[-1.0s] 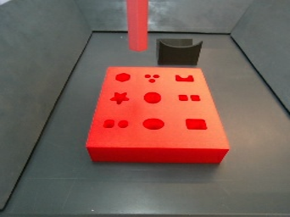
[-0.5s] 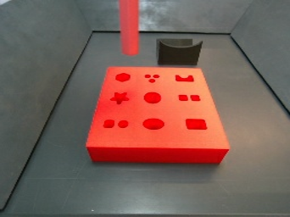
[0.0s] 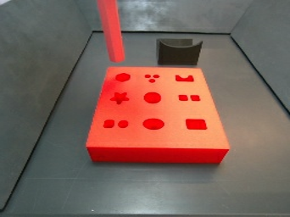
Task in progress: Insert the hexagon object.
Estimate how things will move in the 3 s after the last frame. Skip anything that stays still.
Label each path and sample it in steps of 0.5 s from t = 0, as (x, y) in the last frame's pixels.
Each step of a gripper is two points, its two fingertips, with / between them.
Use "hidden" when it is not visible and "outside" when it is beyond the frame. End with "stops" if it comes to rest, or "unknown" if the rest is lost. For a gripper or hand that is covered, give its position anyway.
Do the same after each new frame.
red hexagonal peg: (111, 22) (116, 35) (117, 38) (117, 41) (118, 43) (119, 54) (120, 62)
robot gripper: outside (104, 19)/(124, 19) (105, 21)/(124, 21) (105, 24)/(124, 24) (106, 27)/(125, 26) (108, 39)/(127, 39) (110, 48)/(128, 50)

